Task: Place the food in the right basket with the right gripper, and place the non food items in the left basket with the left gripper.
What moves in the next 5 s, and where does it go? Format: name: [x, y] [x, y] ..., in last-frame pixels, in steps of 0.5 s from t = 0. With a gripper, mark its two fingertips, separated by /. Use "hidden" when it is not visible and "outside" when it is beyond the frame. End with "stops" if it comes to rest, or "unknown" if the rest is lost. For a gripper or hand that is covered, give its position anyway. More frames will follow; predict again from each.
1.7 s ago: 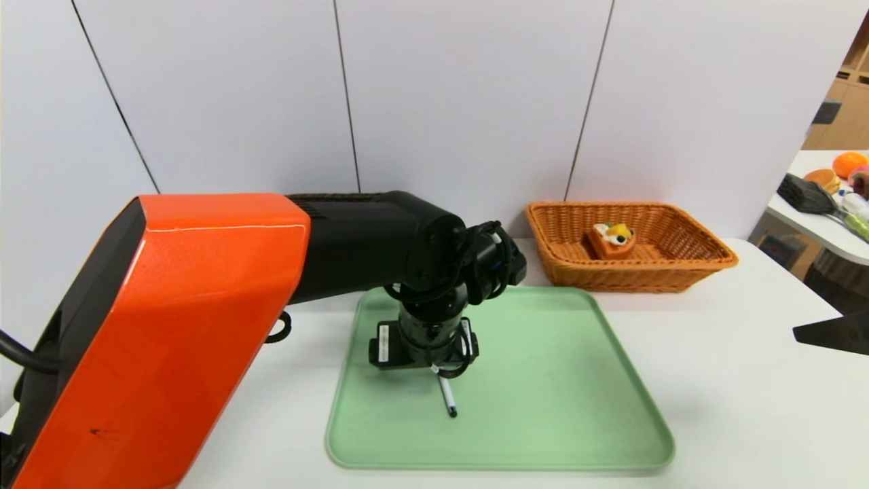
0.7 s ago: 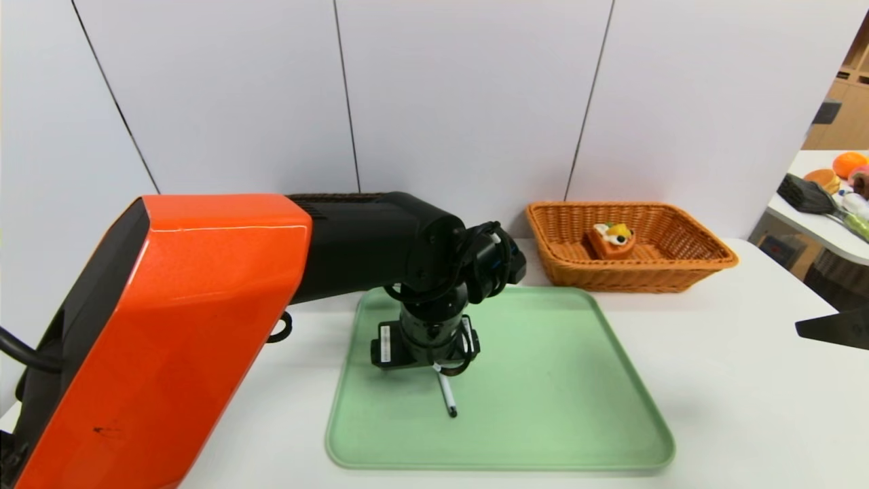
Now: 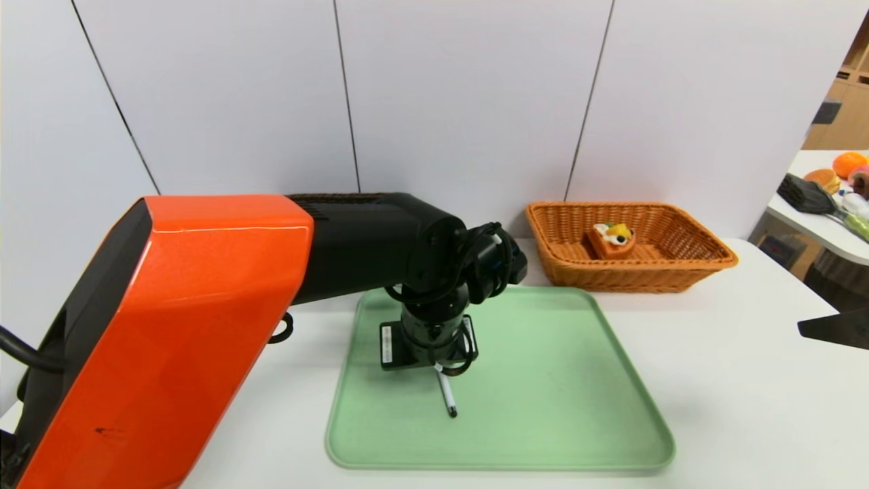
white marker pen with black cap: [443, 383] [447, 382] [450, 381] [446, 368] [411, 306] [376, 244] [348, 201] [340, 212] [332, 223] [329, 230] [329, 235]
robot's left gripper: [401, 362]/[450, 357] [423, 359]/[425, 359] [422, 356]/[424, 356] [460, 350]/[463, 350] [458, 269]/[461, 269] [383, 162]/[385, 162] [335, 175]/[337, 174] [328, 193]/[330, 192] [319, 204]/[321, 203] [319, 215]/[321, 214] [321, 219]/[323, 218]

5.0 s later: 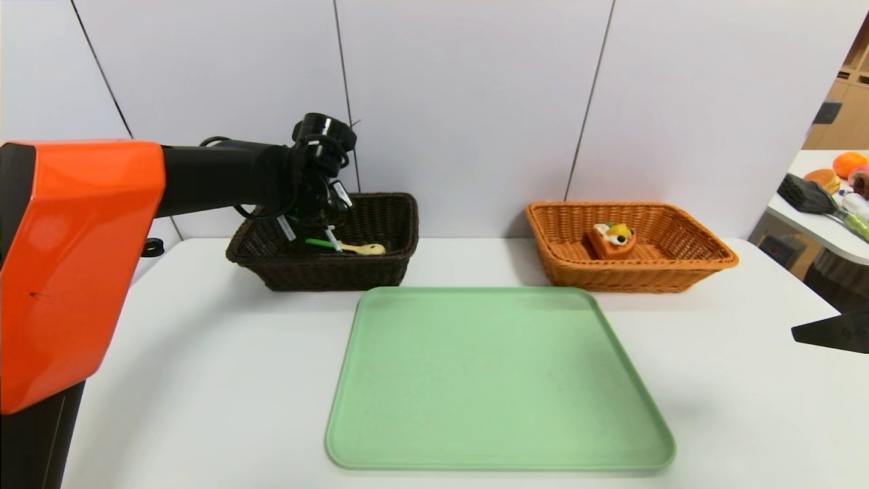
white marker pen with black cap: [329, 235] [321, 250] [318, 257] stops
robot's left gripper: [321, 219]/[323, 218] [308, 228]/[337, 211] [297, 218]/[342, 200] [300, 163]/[355, 176] [283, 195]/[337, 223] [200, 228]/[273, 255] [82, 253]/[180, 268] outside/[114, 296] outside outside outside
robot's right gripper: [804, 327]/outside [800, 328]/outside [787, 307]/outside [776, 306]/outside [761, 310]/[849, 280] [753, 300]/[840, 271] [797, 321]/outside outside outside outside outside

